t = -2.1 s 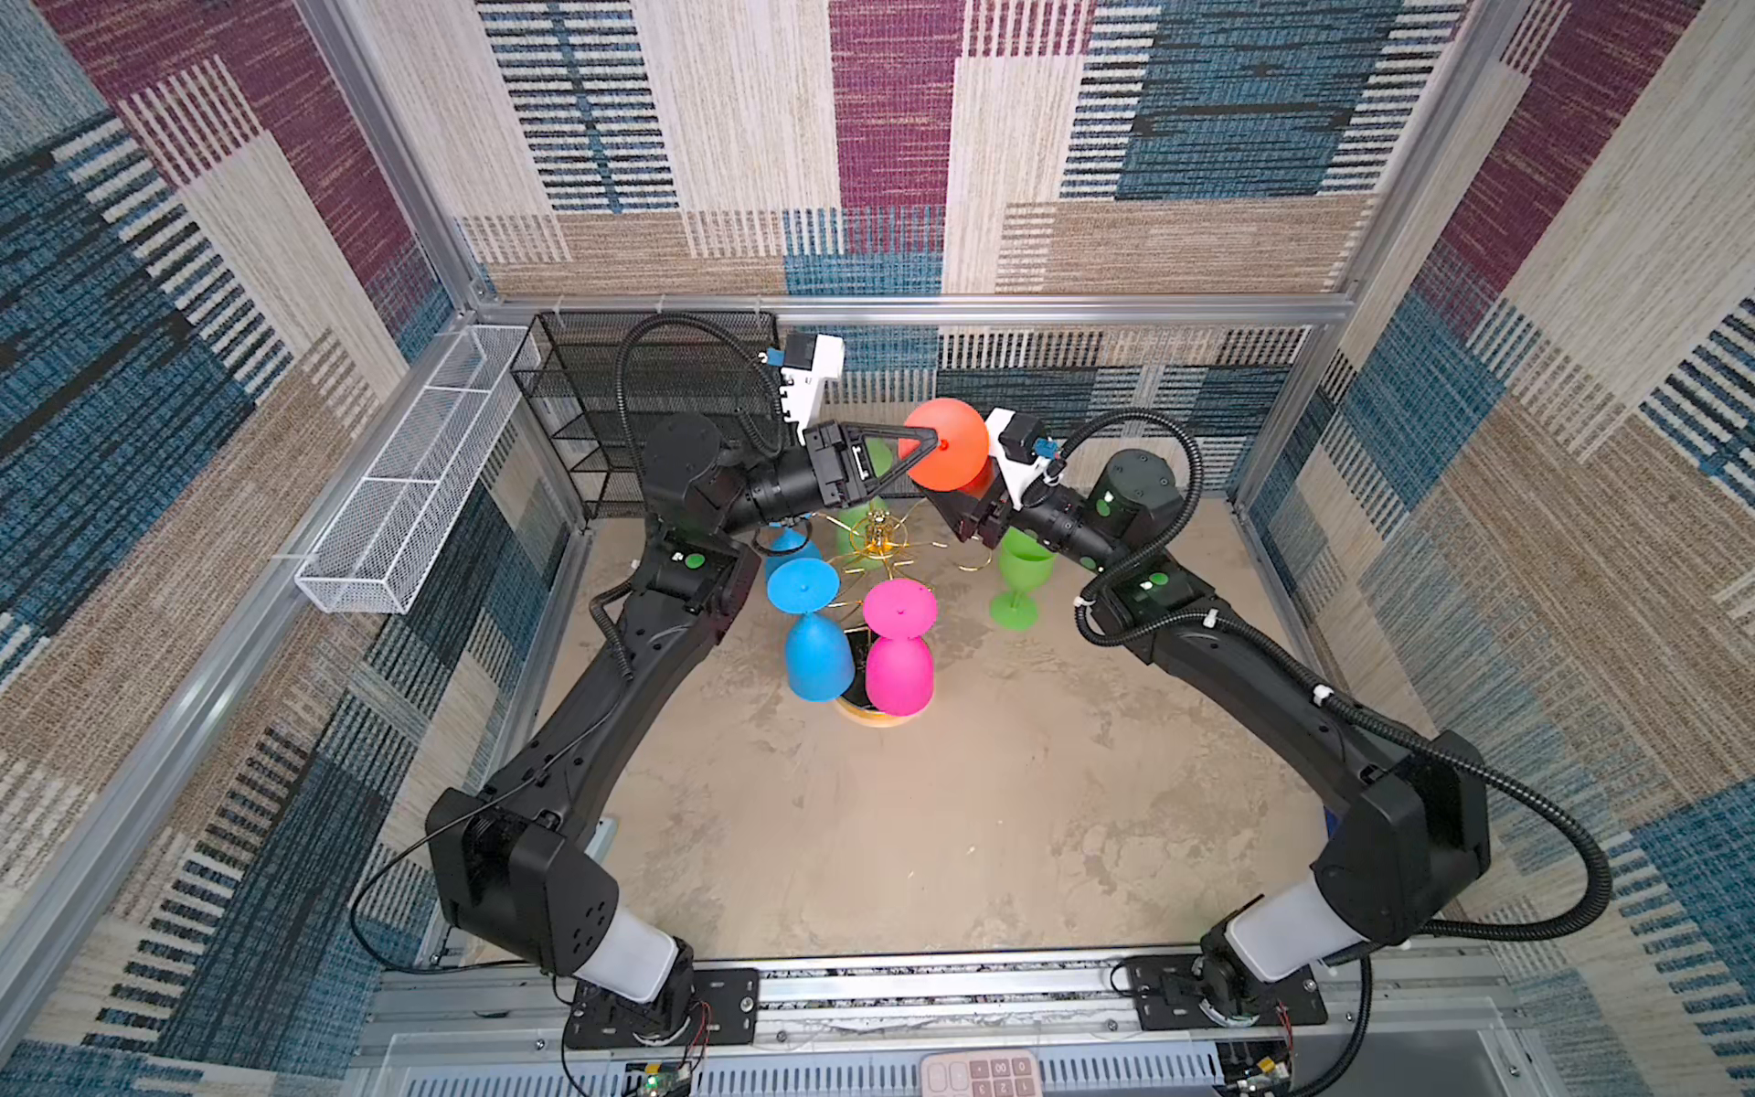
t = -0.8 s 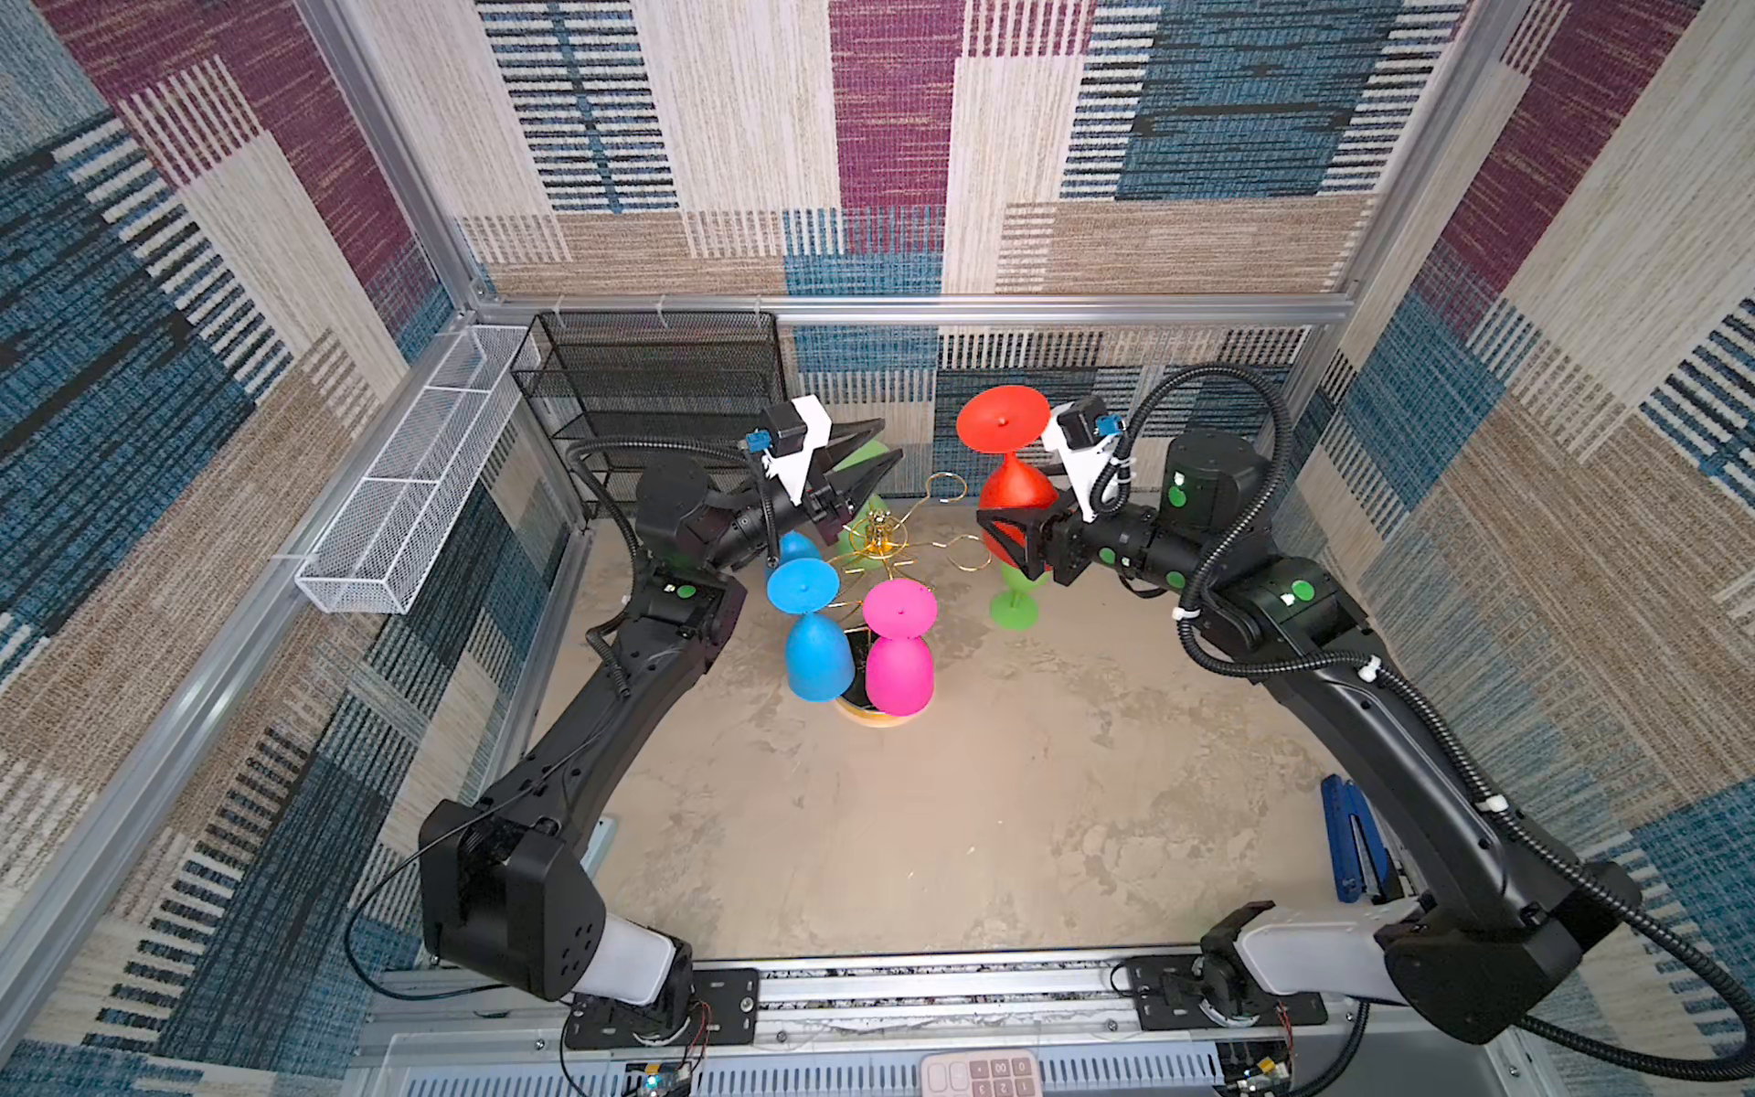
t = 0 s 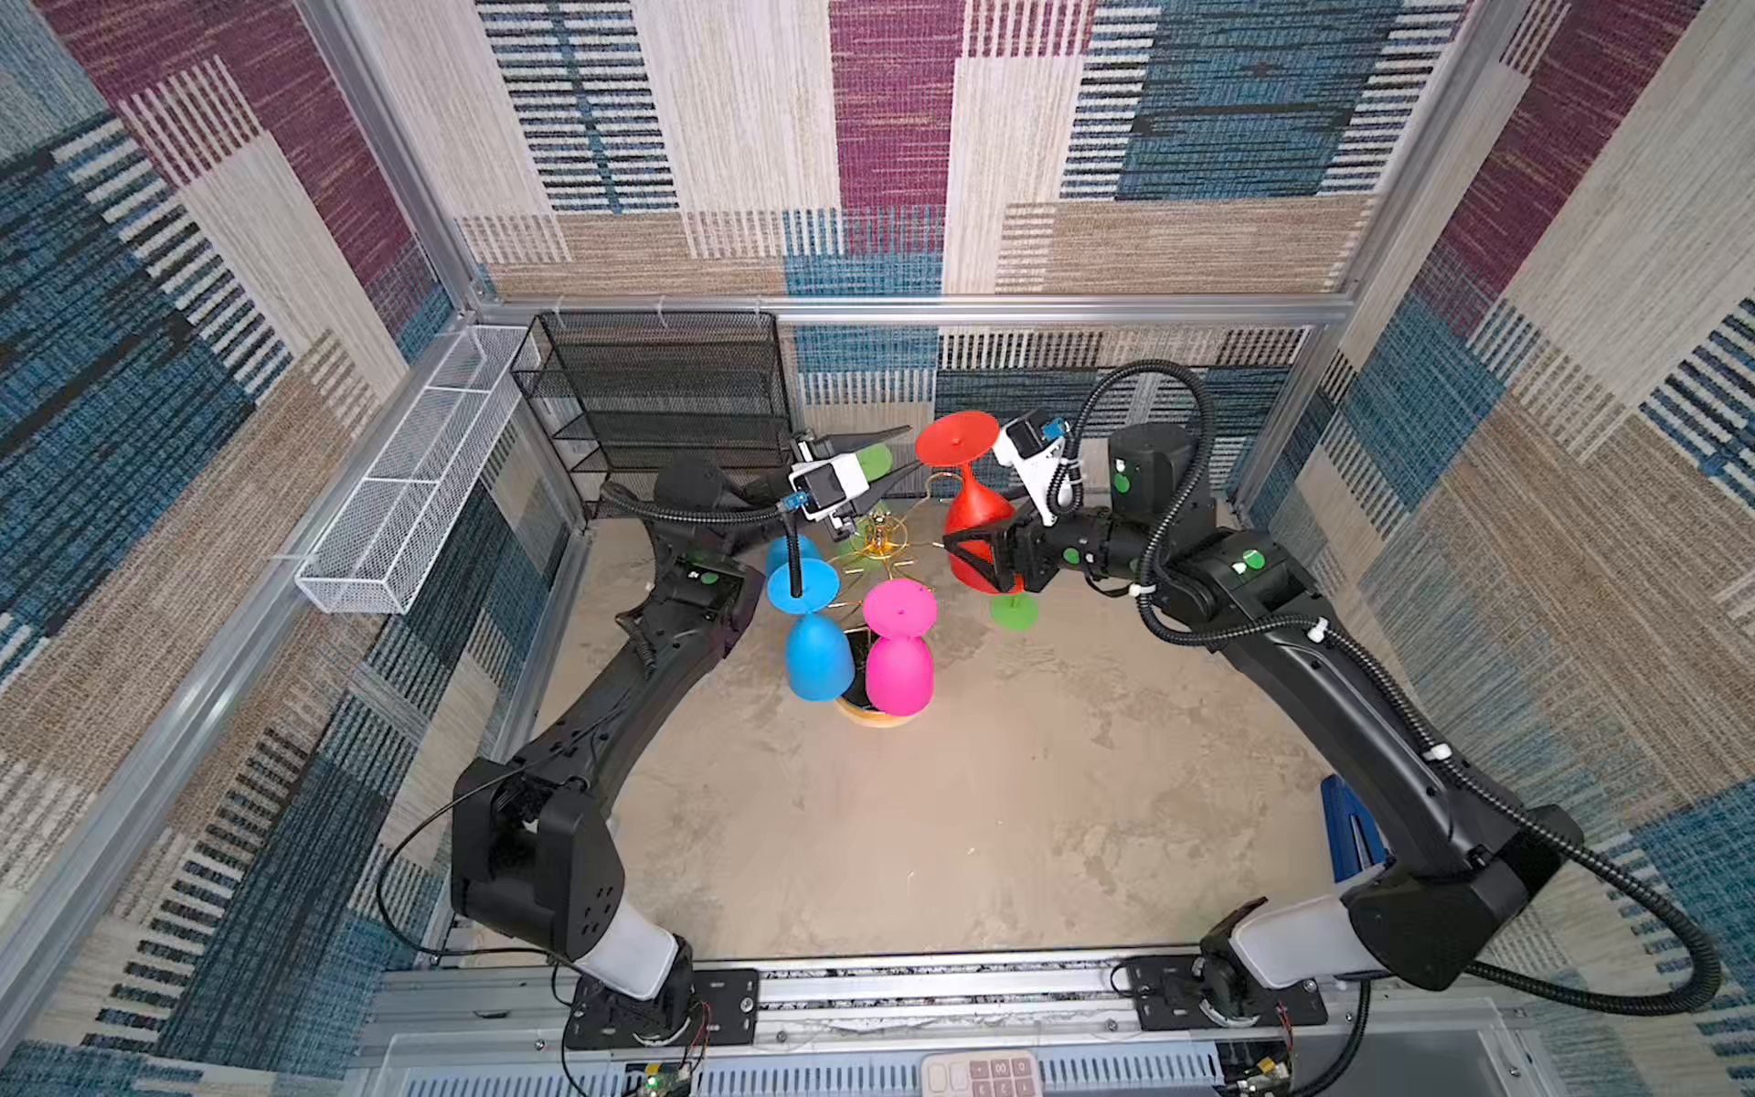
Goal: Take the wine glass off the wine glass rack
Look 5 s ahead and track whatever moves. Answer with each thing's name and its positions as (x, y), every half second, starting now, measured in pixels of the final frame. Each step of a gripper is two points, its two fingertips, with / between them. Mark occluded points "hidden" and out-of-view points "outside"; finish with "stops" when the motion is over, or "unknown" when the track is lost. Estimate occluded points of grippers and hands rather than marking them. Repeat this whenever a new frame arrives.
red wine glass: (971, 510) (962, 517) (958, 518) (969, 525) (955, 500) (948, 493) (947, 493) (973, 481) (1033, 441) (1100, 469) (1131, 507)
robot's left gripper: (909, 429)/(922, 459) (918, 439)/(928, 466) (925, 452)/(928, 461) (920, 454)/(922, 458) (868, 434)/(870, 436) (855, 449)/(857, 450) (855, 451)/(857, 452) (855, 451)/(862, 456) (793, 436)/(849, 465) (678, 462)/(745, 476) (680, 526)/(732, 535)
robot's right gripper: (946, 541)/(984, 508) (934, 547)/(971, 514) (929, 550)/(965, 519) (934, 549)/(980, 507) (1029, 512)/(1082, 469) (1042, 503)/(1073, 486) (1001, 499)/(1019, 491) (994, 489)/(996, 488) (1057, 442)/(1060, 442) (1168, 454)/(1172, 455) (1168, 507)/(1172, 507)

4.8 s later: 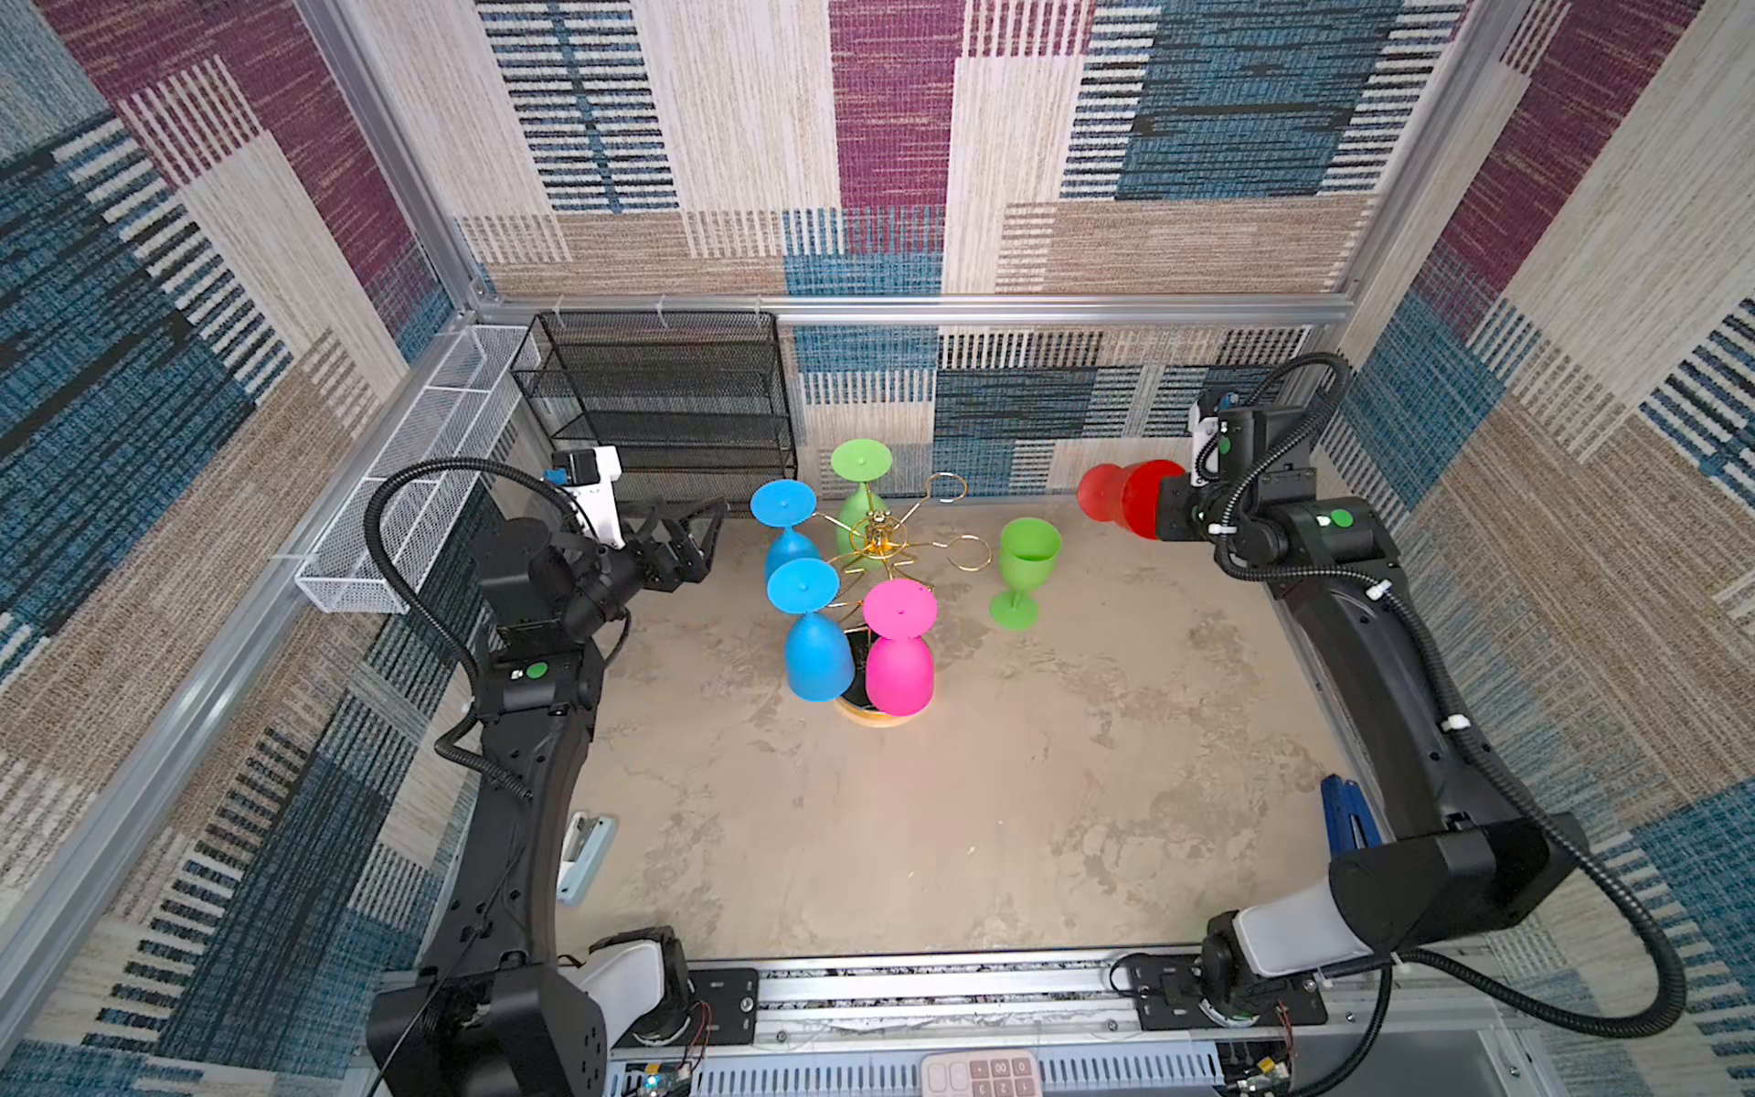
red wine glass: (1141, 496) (1117, 524) (1097, 543) (1090, 552) stops
robot's right gripper: (1176, 496)/(1180, 496) (1153, 526)/(1156, 526) (1131, 536)/(1134, 535) (1120, 547)/(1124, 546) (1113, 545)/(1125, 543) (1108, 491)/(1145, 489) (1076, 530)/(1103, 534) (985, 591)/(1003, 595) (944, 593)/(957, 600) (923, 597)/(933, 604) (921, 596)/(925, 599)

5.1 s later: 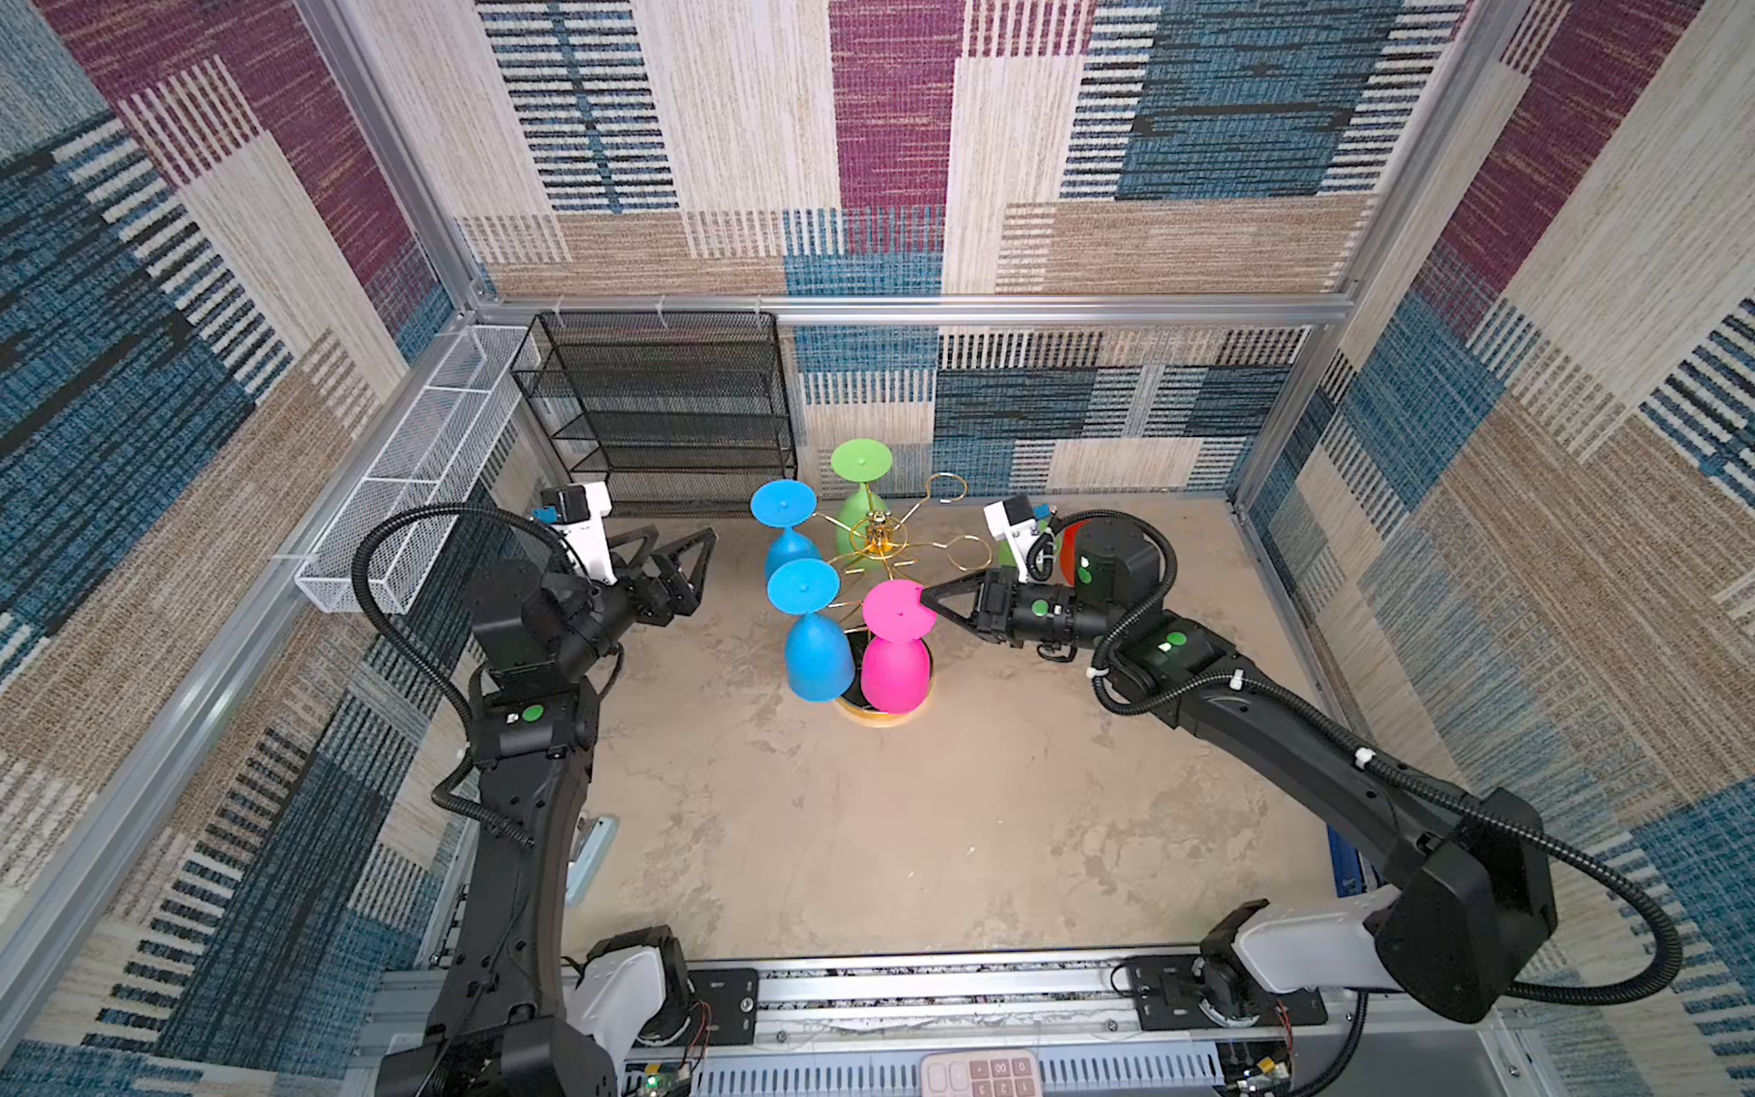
pink wine glass: (897, 650) (903, 637) (902, 623) (900, 610) (891, 600) (886, 590) (878, 591) (869, 615) (892, 650) (950, 655) (1036, 553)
robot's left gripper: (655, 530)/(710, 534) (655, 530)/(710, 534) (655, 530)/(709, 534) (654, 530)/(709, 534) (654, 530)/(709, 534) (654, 530)/(709, 535) (654, 530)/(709, 535) (654, 530)/(709, 535) (654, 531)/(709, 536) (655, 530)/(709, 534) (677, 501)/(715, 507)
robot's right gripper: (921, 597)/(924, 599) (924, 594)/(925, 595) (926, 583)/(927, 585) (925, 568)/(925, 569) (916, 558)/(917, 559) (907, 549)/(908, 550) (894, 551)/(895, 552) (875, 579)/(877, 580) (902, 613)/(904, 613) (959, 624)/(960, 624) (1057, 533)/(1059, 533)

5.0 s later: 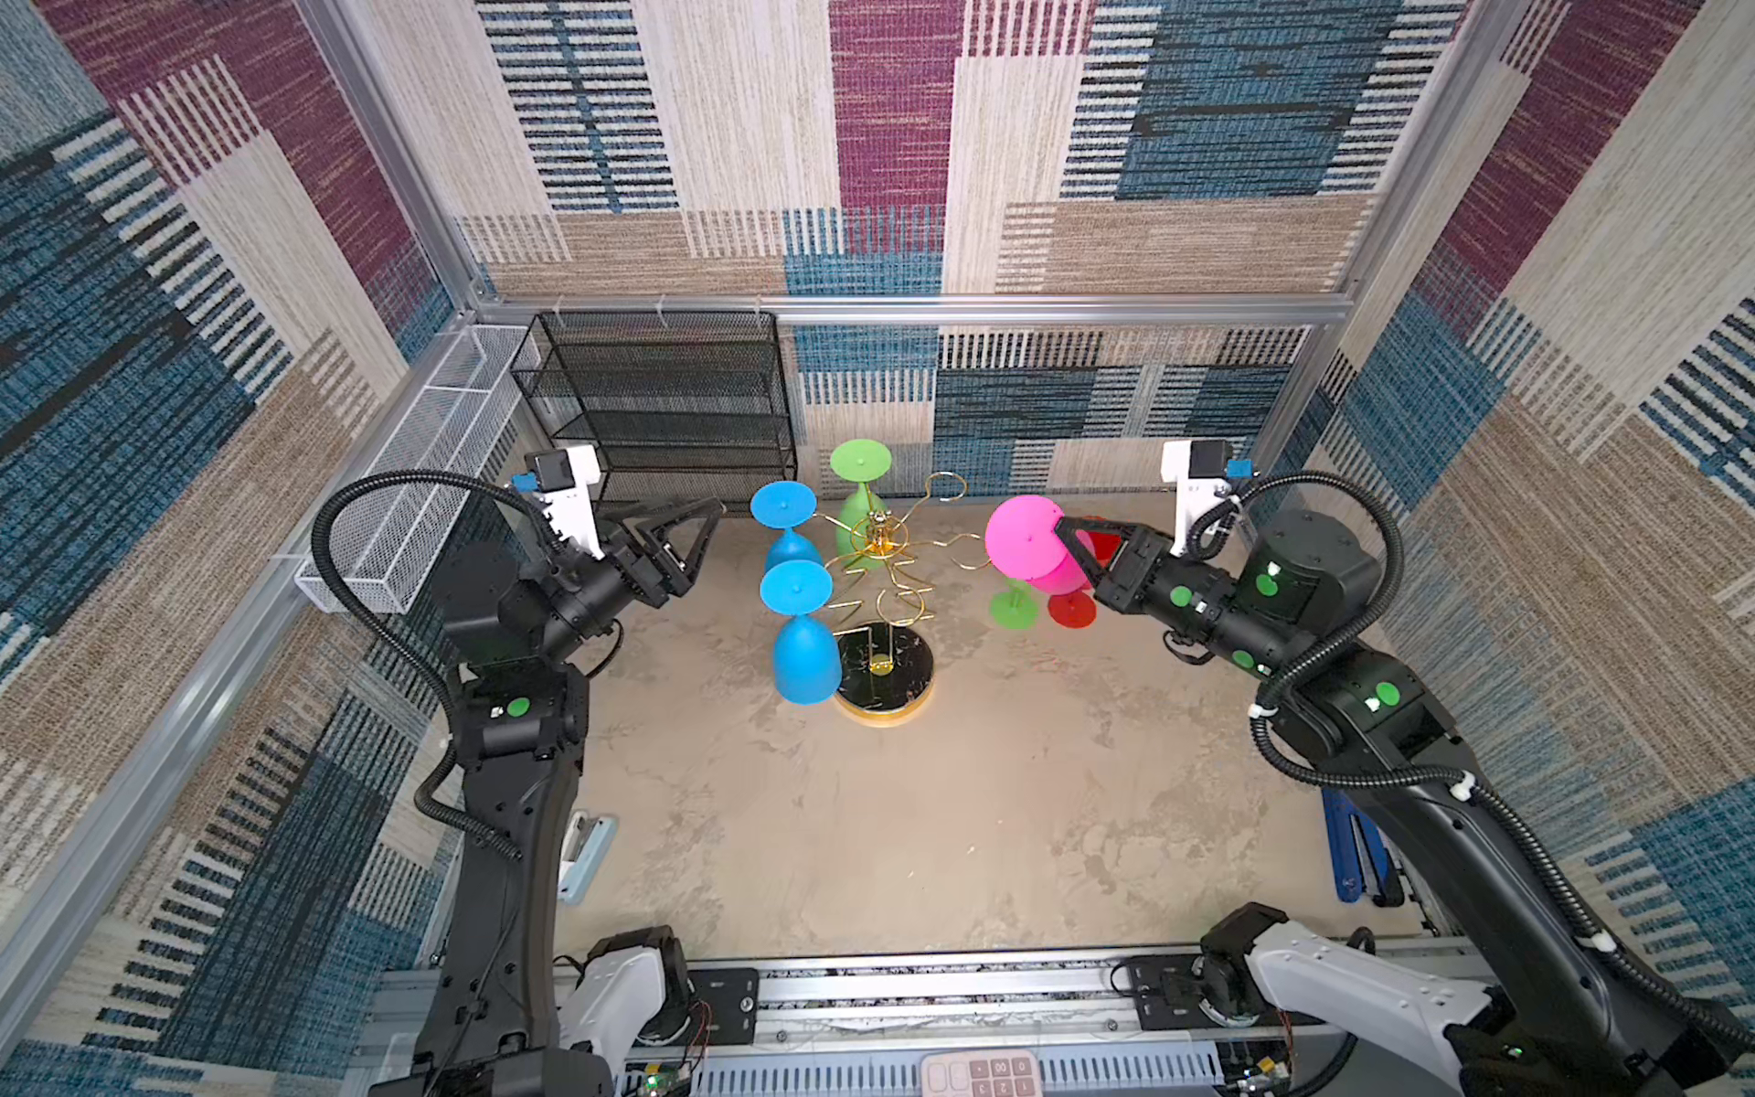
pink wine glass: (1042, 546) (1003, 503) (965, 461) (946, 458) (948, 458) (939, 459) (934, 465) (930, 468) (934, 465) (951, 445) (981, 437)
robot's left gripper: (683, 499)/(719, 505) (806, 472)/(822, 484) (903, 466)/(910, 474) (931, 474)/(932, 477) (932, 465)/(932, 465) (928, 453)/(928, 453) (924, 459)/(924, 459) (921, 462)/(921, 462) (918, 461)/(918, 461) (892, 455)/(896, 452) (833, 420)/(863, 443)
robot's right gripper: (1058, 524)/(1060, 525) (1018, 456)/(1020, 455) (980, 456)/(982, 454) (967, 463)/(968, 461) (965, 471)/(983, 448) (991, 530)/(1051, 469) (936, 518)/(990, 448) (903, 499)/(954, 428) (893, 498)/(937, 435) (909, 491)/(946, 444) (949, 471)/(992, 432)

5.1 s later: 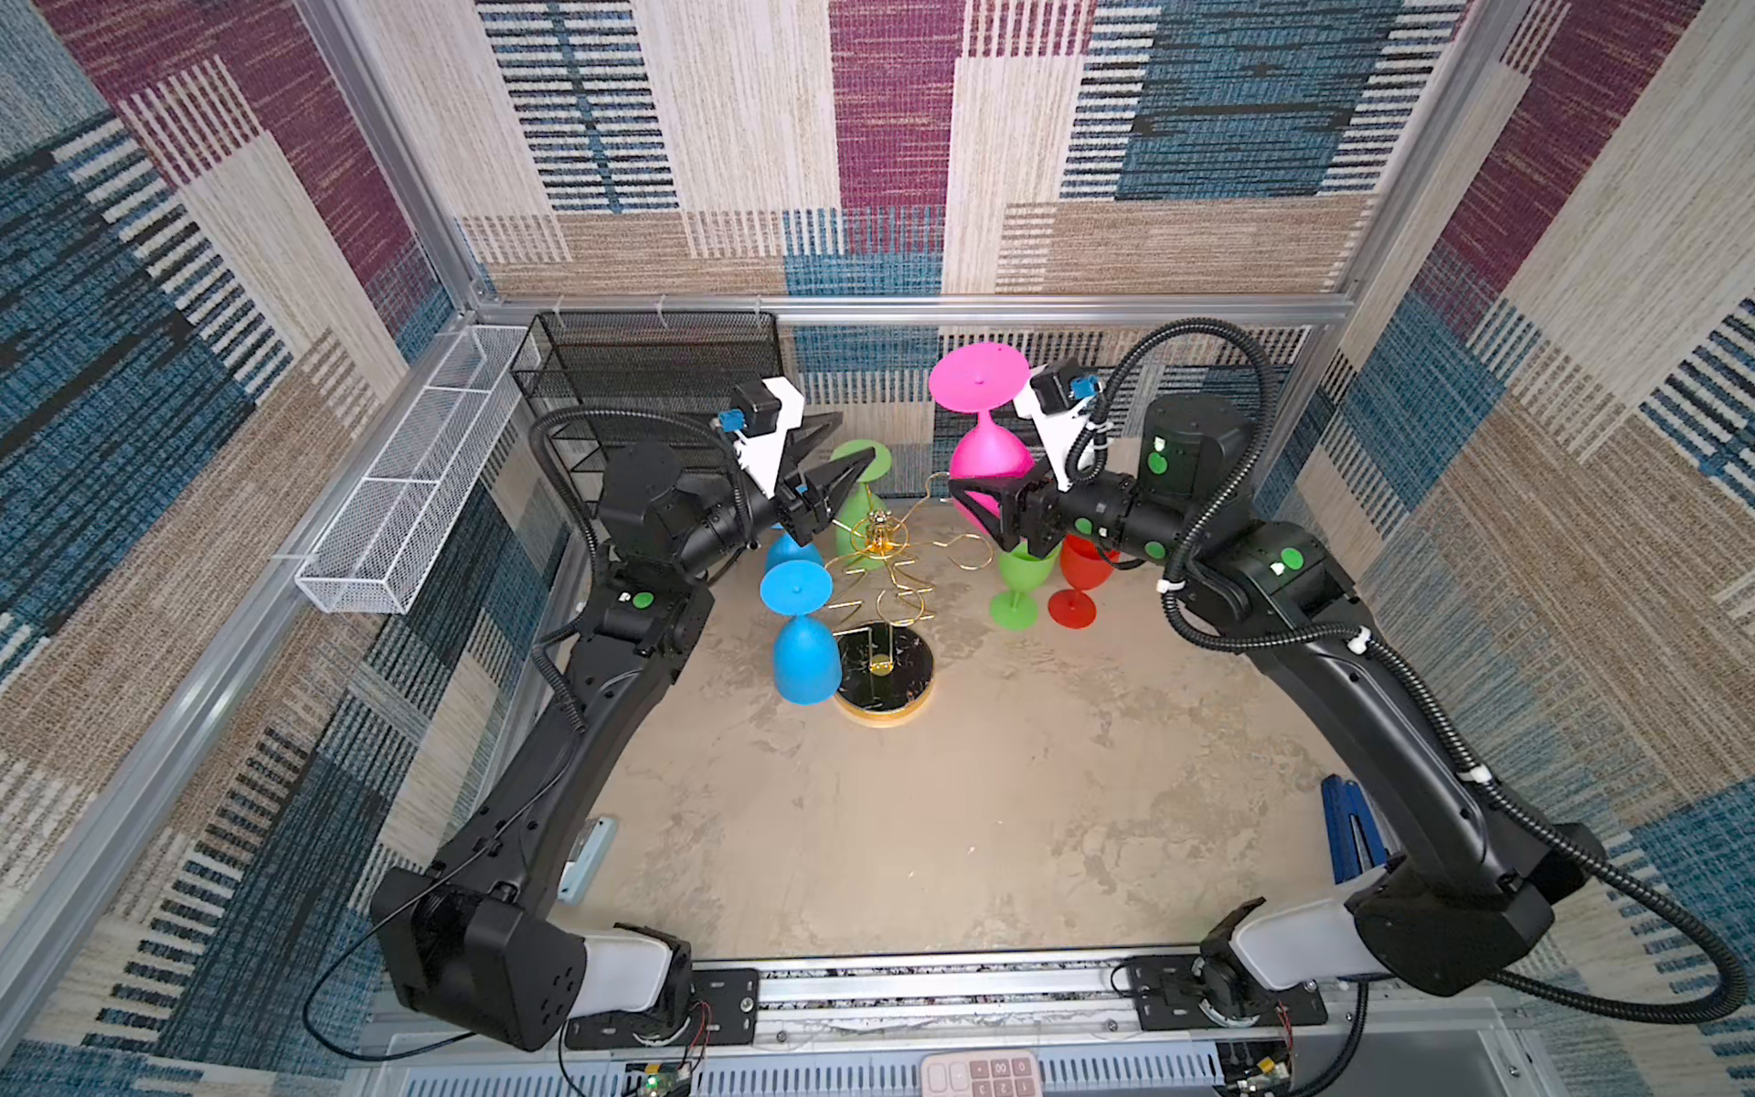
pink wine glass: (987, 439) (968, 496) (946, 521) (943, 527) (943, 524) (949, 527) (935, 494) (936, 487) (938, 483) (1009, 435) (1076, 471)
robot's left gripper: (840, 418)/(871, 451) (878, 413)/(898, 458) (897, 440)/(910, 480) (903, 442)/(911, 464) (905, 453)/(906, 456) (886, 446)/(888, 449) (844, 437)/(846, 439) (841, 442)/(843, 443) (845, 444)/(847, 445) (803, 440)/(839, 452) (670, 487)/(717, 486)
robot's right gripper: (952, 484)/(995, 448) (934, 544)/(973, 511) (919, 558)/(955, 528) (913, 563)/(948, 534) (914, 560)/(949, 531) (947, 528)/(994, 483) (1024, 503)/(1059, 479) (1007, 500)/(1031, 485) (990, 488)/(991, 488) (1043, 442)/(1046, 442) (1229, 452)/(1234, 453)

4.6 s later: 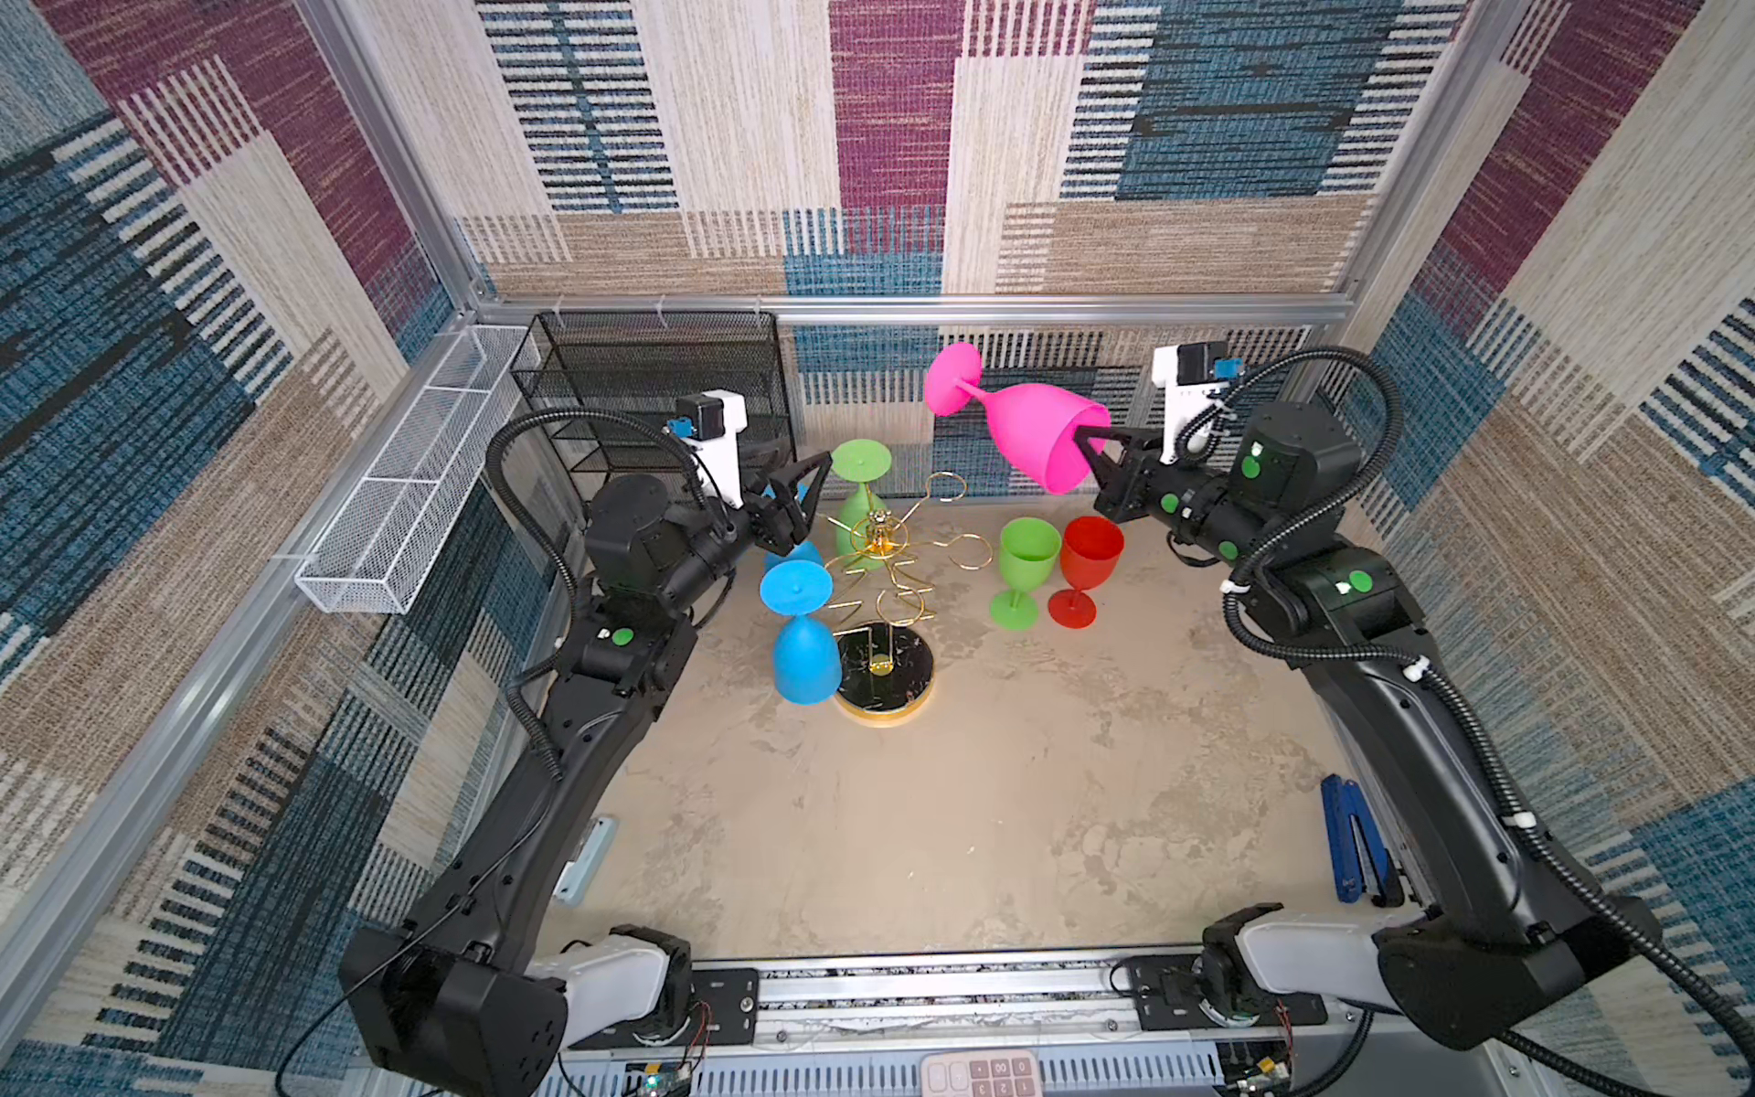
pink wine glass: (1023, 425) (1089, 482) (1155, 539) (1168, 572) (1153, 583) stops
robot's left gripper: (786, 443)/(827, 456) (662, 499)/(708, 495) (653, 518)/(697, 516) (648, 524)/(693, 521) (646, 525)/(691, 522) (648, 526)/(692, 523) (637, 531)/(680, 520) (708, 568)/(718, 553) (764, 599)/(771, 585) stops
robot's right gripper: (1078, 432)/(1081, 432) (1245, 464)/(1249, 464) (1241, 552)/(1245, 552) (1201, 577)/(1205, 577) (1187, 580)/(1190, 580) (1176, 575)/(1198, 576) (1166, 515)/(1230, 523) (1139, 486)/(1203, 493) (1128, 502)/(1187, 508) stops

